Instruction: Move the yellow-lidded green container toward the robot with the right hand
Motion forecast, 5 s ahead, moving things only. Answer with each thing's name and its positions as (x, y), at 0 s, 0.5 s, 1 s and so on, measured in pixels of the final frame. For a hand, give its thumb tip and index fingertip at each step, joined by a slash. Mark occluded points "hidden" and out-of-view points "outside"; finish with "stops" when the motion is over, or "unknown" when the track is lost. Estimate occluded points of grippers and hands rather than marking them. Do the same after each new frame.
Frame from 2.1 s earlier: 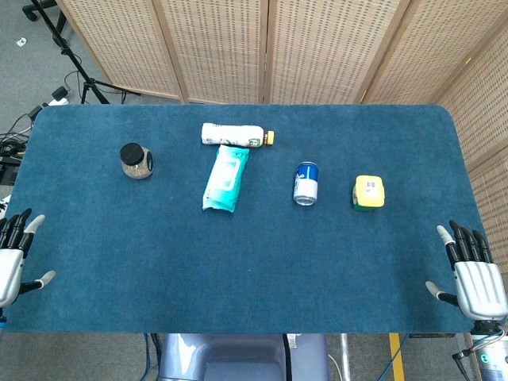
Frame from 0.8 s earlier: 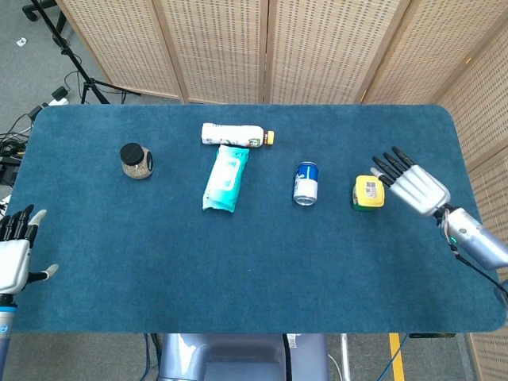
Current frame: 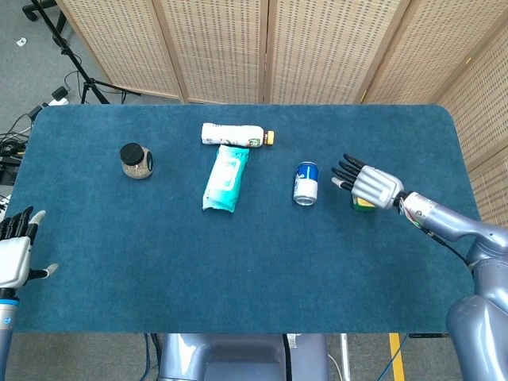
yellow-lidded green container: (368, 193) (368, 193) (368, 193) (369, 194) (360, 183) (350, 181) (358, 195) (379, 216) (368, 233) (356, 238) (349, 237)
left robot hand: (56, 265)/(44, 212) (58, 265)/(47, 212) (60, 265)/(48, 212) (60, 265)/(48, 212) (64, 265)/(54, 211) (69, 263)/(62, 208) (73, 262)/(67, 206) (73, 263)/(66, 207) stops
right robot hand: (360, 198)/(333, 179) (375, 199)/(353, 179) (373, 204)/(352, 183) (370, 210)/(353, 193) (362, 200)/(347, 183) (352, 198)/(338, 179) (357, 211)/(345, 187) (374, 231)/(367, 200) (368, 248)/(360, 213) (357, 255)/(343, 213) (346, 256)/(325, 205)

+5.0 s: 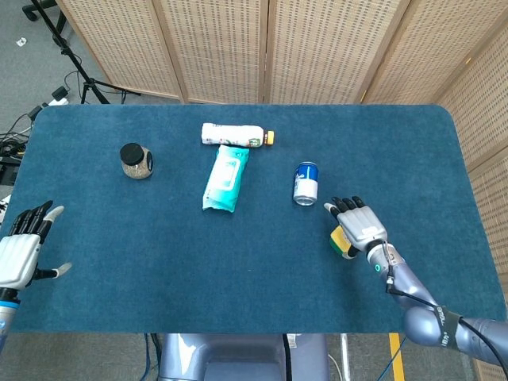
yellow-lidded green container: (349, 237) (349, 237) (349, 237) (349, 237) (349, 236) (346, 236) (348, 246) (358, 255) (367, 255) (366, 244) (362, 234)
left robot hand: (70, 264)/(63, 207) (71, 266)/(64, 208) (74, 271)/(68, 213) (74, 271)/(68, 214) (73, 271)/(66, 214) (72, 270)/(65, 214) (73, 271)/(67, 214) (74, 271)/(68, 215) stops
right robot hand: (346, 256)/(325, 205) (361, 242)/(325, 198) (399, 246)/(362, 210) (382, 250)/(344, 218) (369, 249)/(333, 220) (357, 249)/(330, 224) (350, 261)/(333, 231) (357, 271)/(345, 237) (371, 269)/(355, 232) (372, 254)/(351, 210) (372, 241)/(351, 192)

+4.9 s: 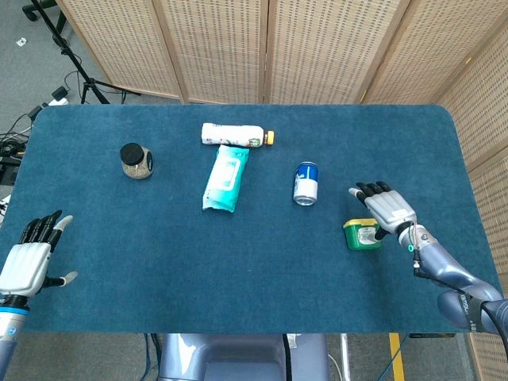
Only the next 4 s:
yellow-lidded green container: (362, 234) (362, 234) (362, 234) (362, 234) (359, 233) (362, 247) (375, 271) (378, 263) (376, 252)
right robot hand: (371, 239)/(349, 190) (378, 249)/(356, 200) (383, 250)/(362, 203) (376, 250)/(360, 212) (369, 250)/(356, 216) (373, 262)/(358, 227) (386, 284)/(369, 249) (383, 271)/(364, 228) (375, 252)/(359, 210)

